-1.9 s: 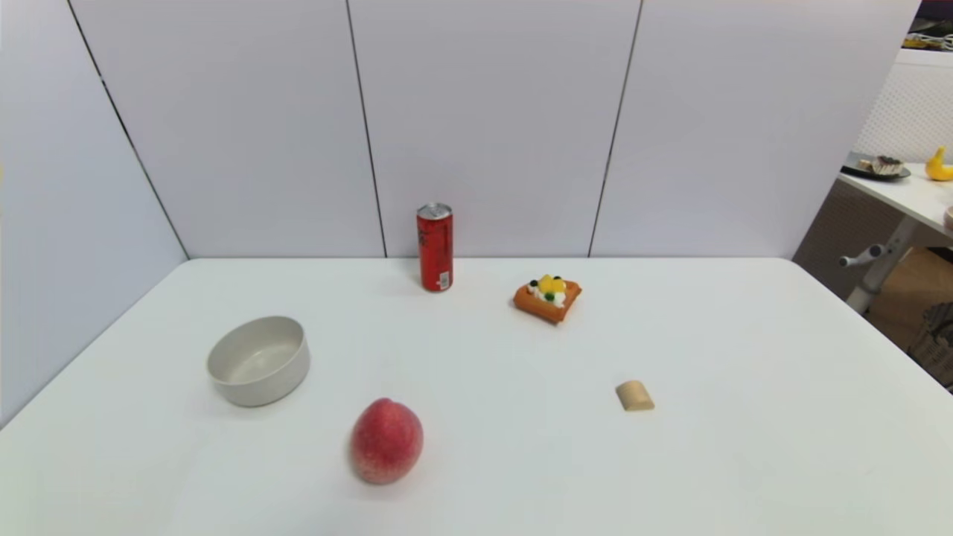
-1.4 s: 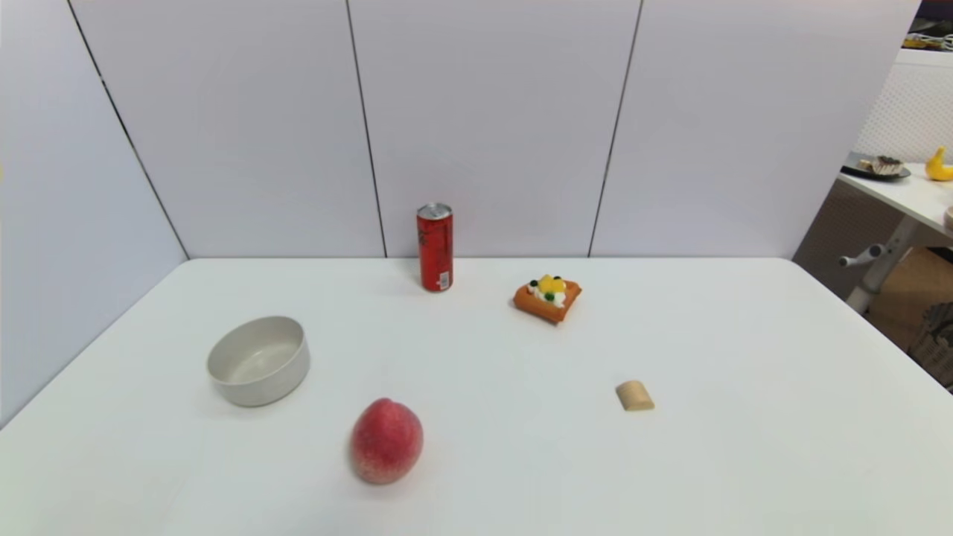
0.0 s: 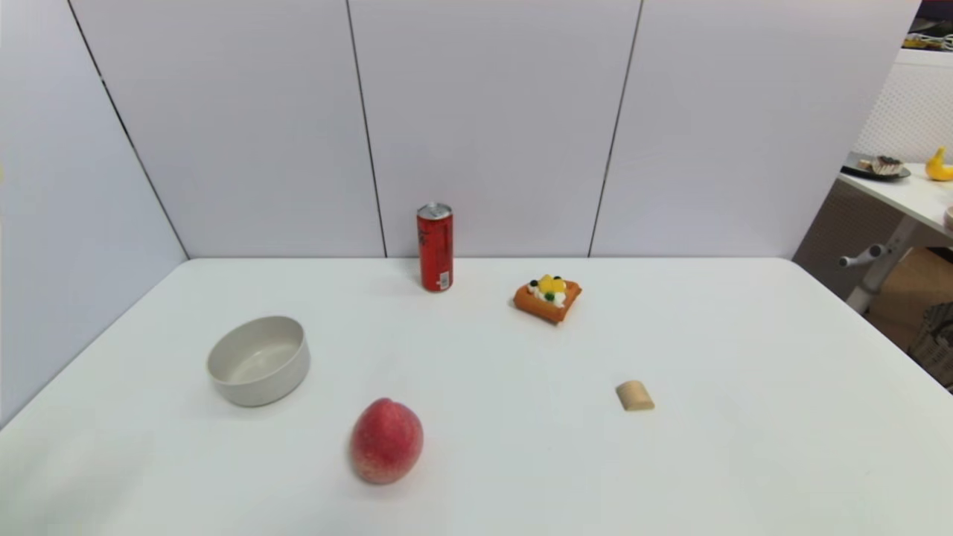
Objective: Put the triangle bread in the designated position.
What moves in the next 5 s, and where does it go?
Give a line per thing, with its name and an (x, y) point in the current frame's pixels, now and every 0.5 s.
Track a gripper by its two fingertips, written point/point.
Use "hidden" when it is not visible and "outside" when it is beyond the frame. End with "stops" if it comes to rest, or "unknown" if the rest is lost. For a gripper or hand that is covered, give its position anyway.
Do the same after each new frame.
robot's left gripper: outside outside outside (509, 95)/(598, 132) (559, 163)/(633, 200) (571, 225)/(638, 255) (547, 243)/(603, 273) (541, 252)/(595, 280) (543, 258)/(595, 287) (544, 271)/(595, 300) (545, 279)/(595, 309)

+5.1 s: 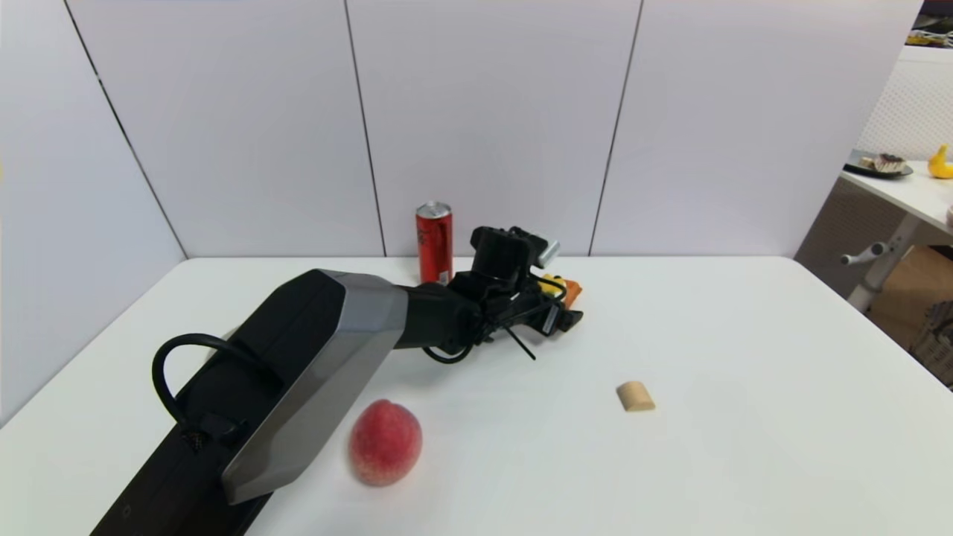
orange waffle bread with fruit topping: (549, 298) (549, 297) (548, 294) (550, 276) (559, 195) (465, 69) (243, 0) (44, 22) (150, 133) (228, 195) (266, 228)
robot's left gripper: (544, 280)/(594, 310) (539, 277)/(589, 306) (548, 281)/(580, 300) (552, 264)/(583, 282) (561, 189)/(601, 206) (512, 14)/(576, 21) outside outside (114, 113)/(175, 129) (212, 183)/(256, 198) (255, 210)/(293, 223)

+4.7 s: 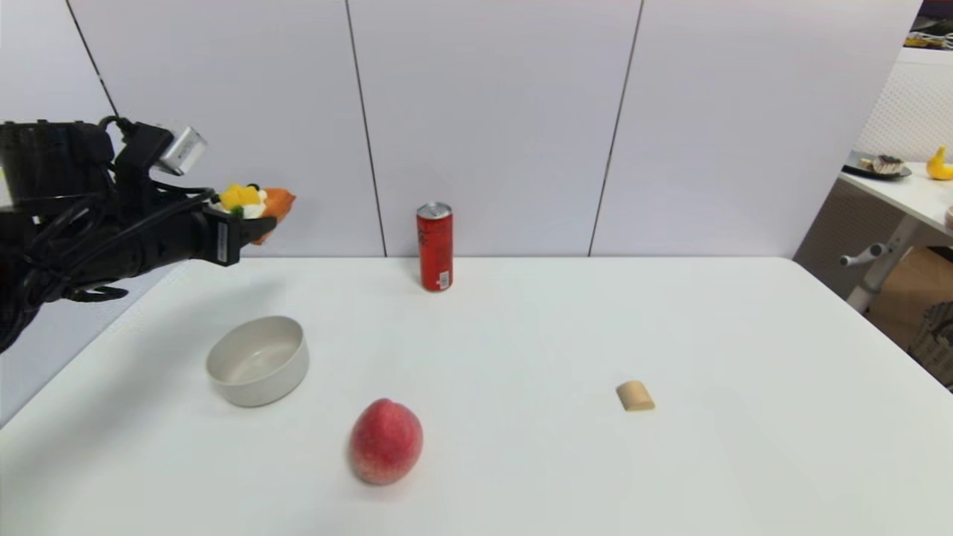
orange waffle bread with fruit topping: (253, 213) (277, 240) (290, 248) (288, 251) (285, 262) (288, 269) (293, 276) (292, 295) (294, 265) stops
robot's left gripper: (234, 197)/(275, 210) (269, 221)/(304, 232) (282, 241)/(314, 252) (282, 232)/(314, 240) (280, 251)/(312, 257) (282, 261)/(314, 267) (288, 267)/(321, 272) (283, 255)/(328, 263) (255, 194)/(312, 203) (108, 11)/(201, 25) outside

